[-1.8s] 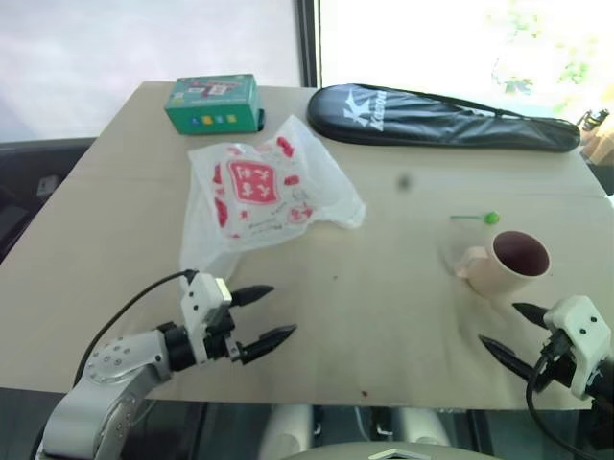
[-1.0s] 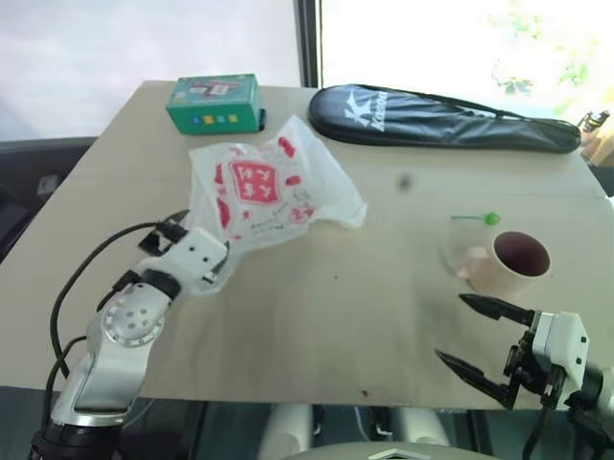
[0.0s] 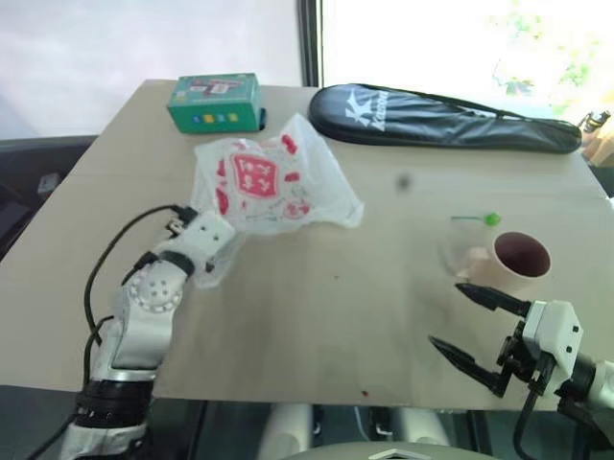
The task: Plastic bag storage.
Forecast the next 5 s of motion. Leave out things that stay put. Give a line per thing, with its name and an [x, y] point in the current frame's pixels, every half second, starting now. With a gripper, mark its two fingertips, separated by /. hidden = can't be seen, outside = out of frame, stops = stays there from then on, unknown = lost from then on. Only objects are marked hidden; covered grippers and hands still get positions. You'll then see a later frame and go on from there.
white plastic bag with red print: [269, 191] [297, 187] [322, 195] [331, 201] [326, 187] [315, 172] [324, 176] [351, 187] [353, 182] [360, 196] [367, 214]
pink mug: [506, 264] [506, 264] [506, 264] [492, 259] [437, 228] [378, 181] [352, 182] [342, 189] [347, 185] [354, 199] [359, 209]
green lollipop: [481, 218] [481, 218] [481, 218] [481, 218] hidden hidden hidden hidden hidden hidden [493, 219]
left gripper: [209, 215]/[221, 224] [243, 178]/[249, 184] [267, 166]/[271, 172] [277, 166]/[281, 172] [282, 157]/[286, 163] [294, 166]/[297, 169] [294, 167]/[298, 170] [299, 167]/[303, 170] [316, 150]/[320, 153] [322, 145]/[326, 148] [322, 148]/[326, 152]
right gripper: [454, 285]/[428, 335] [457, 265]/[426, 309] [494, 260]/[465, 287] [493, 261]/[473, 275] [431, 233]/[418, 245] [371, 183]/[363, 194] [380, 168]/[362, 194] [398, 152]/[372, 195] [369, 154]/[369, 218] [386, 169]/[377, 227] [427, 183]/[419, 236]

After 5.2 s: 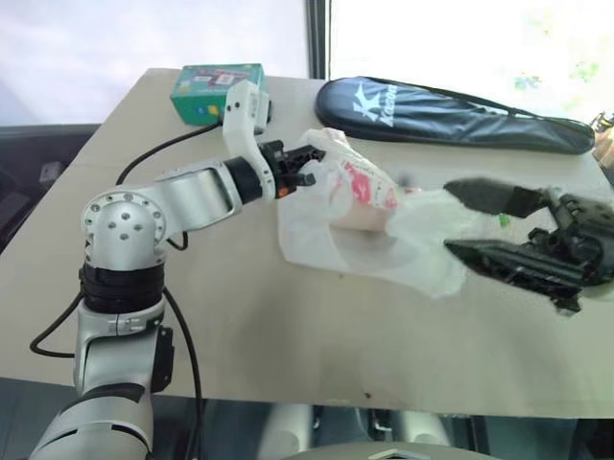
white plastic bag with red print: [368, 218] [349, 240] [351, 243] [359, 245] [357, 239] [356, 234] [354, 231] [357, 236] [363, 241] [363, 245] [363, 238]
green lollipop: [493, 219] [485, 218] [485, 216] [493, 233] [454, 236] [415, 239] [376, 236] [350, 233] [355, 256] stops
left gripper: [322, 149]/[326, 153] [310, 161]/[314, 165] [305, 170]/[310, 172] [308, 168]/[313, 172] [312, 163]/[316, 167] [315, 159]/[320, 163] [316, 158]/[321, 167] [319, 171]/[324, 175] [300, 162]/[335, 173] [272, 228]/[280, 259] [299, 247]/[311, 292]
right gripper: [442, 186]/[443, 242] [537, 172]/[499, 205] [485, 199]/[471, 213] [485, 224]/[481, 228] [446, 226]/[442, 230] [408, 228]/[403, 231] [370, 221]/[364, 226] [351, 202]/[336, 215] [429, 226]/[413, 263] [454, 288]/[434, 319] [450, 298]/[424, 322]

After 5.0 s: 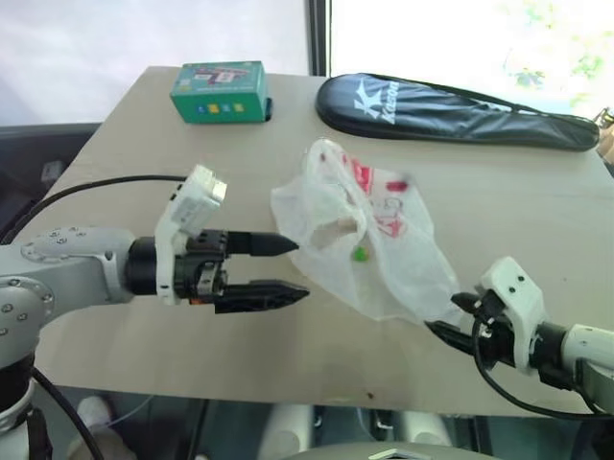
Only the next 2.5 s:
white plastic bag with red print: [363, 238] [370, 241] [358, 155] [370, 104] [380, 163] [390, 222]
pink mug: [359, 206] [359, 206] [334, 166] [336, 134] hidden hidden
green lollipop: [355, 256] [355, 256] [356, 215] [372, 182] hidden hidden
left gripper: [299, 247]/[311, 292] [338, 221]/[355, 260] [281, 83]/[290, 99] [247, 21]/[252, 29] [253, 127]/[264, 143] [259, 234]/[277, 257]
right gripper: [450, 298]/[424, 322] [431, 287]/[418, 297] [469, 132]/[462, 138] [517, 30]/[511, 36] [526, 153]/[507, 168] [535, 275]/[503, 299]

